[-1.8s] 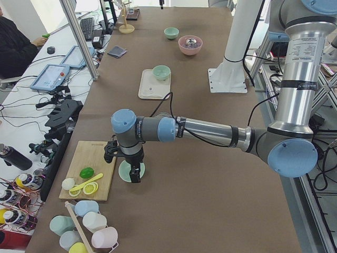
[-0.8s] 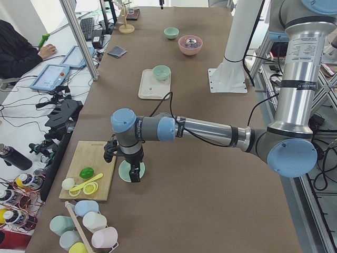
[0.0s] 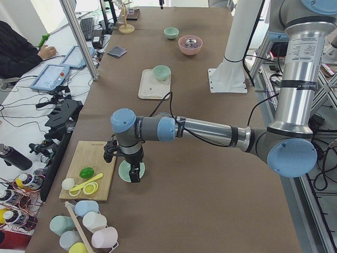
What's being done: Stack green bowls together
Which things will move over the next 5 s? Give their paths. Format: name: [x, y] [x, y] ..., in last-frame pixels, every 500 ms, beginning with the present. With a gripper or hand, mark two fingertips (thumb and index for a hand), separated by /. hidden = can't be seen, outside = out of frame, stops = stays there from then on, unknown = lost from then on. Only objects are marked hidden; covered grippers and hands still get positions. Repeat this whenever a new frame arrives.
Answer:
robot's left gripper: [138, 181]/[140, 163] [137, 181]/[140, 163] [137, 179]/[139, 162] [135, 179]/[138, 161] [132, 178]/[136, 160] [130, 178]/[135, 160] [132, 181]/[137, 163] [133, 180]/[137, 162] [134, 178]/[137, 160] stops
robot's right gripper: [163, 10]/[164, 6] [163, 10]/[164, 6] [162, 10]/[163, 6] [162, 10]/[163, 5] [162, 10]/[163, 5] [162, 10]/[163, 6] [162, 10]/[163, 6] [161, 10]/[161, 5] [160, 15]/[160, 11] [163, 22]/[164, 18] [168, 27]/[168, 23]

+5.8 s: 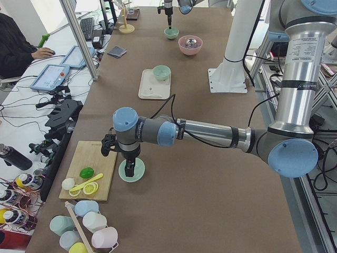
green bowl: [171, 33] [171, 33] [171, 33] [171, 33] [171, 33] [171, 33] [171, 32] [169, 30] [166, 27] [164, 24] [161, 24]
robot's left gripper: [132, 174]/[135, 157] [130, 174]/[134, 156] [130, 174]/[134, 156] [130, 173]/[134, 155] [130, 173]/[133, 155] [130, 173]/[133, 155] [130, 173]/[133, 155] [129, 172]/[132, 154] [127, 165]/[129, 148] [124, 173]/[127, 157] [121, 182]/[125, 165]
robot's right gripper: [171, 30]/[171, 26] [171, 31]/[171, 27] [171, 31]/[171, 29] [171, 31]/[171, 30] [171, 31]/[171, 30] [171, 30]/[171, 30] [171, 30]/[171, 29] [170, 26]/[170, 26] [168, 23]/[168, 23] [165, 21]/[165, 21] [162, 20]/[162, 20]

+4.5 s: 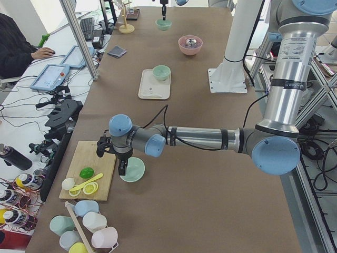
green bowl: [132, 171] [132, 171] [132, 171] [132, 171] [132, 171] [132, 171] [132, 171] [132, 172] [131, 169] [130, 162] [126, 149]
robot's left gripper: [124, 173]/[127, 156] [121, 182]/[125, 165] [124, 186]/[127, 169] [126, 187]/[130, 171] [129, 188]/[132, 174] [131, 189]/[133, 178] [131, 187]/[133, 181] [132, 185]/[132, 183] [131, 183]/[132, 182] [129, 176]/[130, 176] [126, 162]/[126, 161]

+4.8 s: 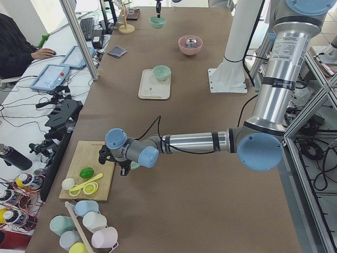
green bowl: [128, 158] [123, 138] [126, 114] [131, 91] [139, 77] [147, 72] [156, 67] [159, 66] [160, 66] [161, 67] [161, 68]
robot's left gripper: [129, 169]/[129, 168] [123, 148]/[123, 147] [128, 120]/[128, 119] [136, 98]/[136, 98] [143, 84]/[143, 84] [153, 74]/[153, 74] [160, 72]/[160, 72] [163, 70]/[162, 69] [163, 70]/[163, 70] [163, 73]/[163, 72] [165, 74]/[165, 73]

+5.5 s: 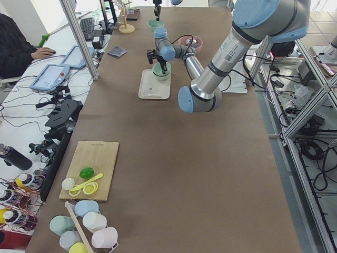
hand on the right: outside outside outside outside outside outside outside [44, 30]/[47, 31] [63, 28]/[68, 27] [83, 26]/[90, 23] [83, 26]/[90, 23]
robot's left gripper: [164, 74]/[164, 74] [164, 74]/[164, 74] [164, 75]/[163, 75] [163, 76]/[163, 75] [163, 76]/[163, 76] [164, 76]/[163, 76] [163, 76]/[163, 76] [163, 76]/[163, 76] [163, 76]/[163, 76] [163, 76]/[161, 71] [159, 74]/[156, 64]

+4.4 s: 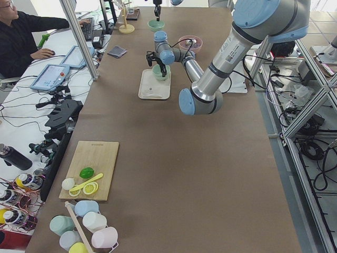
green bowl: [156, 25] [154, 24] [152, 23] [154, 32] [157, 44] [158, 54] [158, 60] [159, 63] [160, 65] [160, 67] [161, 68]
robot's left gripper: [164, 77]/[162, 73] [161, 73]/[158, 64] [155, 79]/[152, 68] [145, 88]/[145, 77] [139, 96]/[139, 85] [138, 98]/[139, 86] stops
robot's right gripper: [159, 22]/[159, 22] [158, 22]/[158, 22] [155, 20]/[155, 19] [155, 27]/[155, 27] [159, 40]/[159, 39] [159, 52]/[159, 52] [160, 56]/[160, 56] [161, 59]/[161, 58] [161, 61]/[161, 61] stops

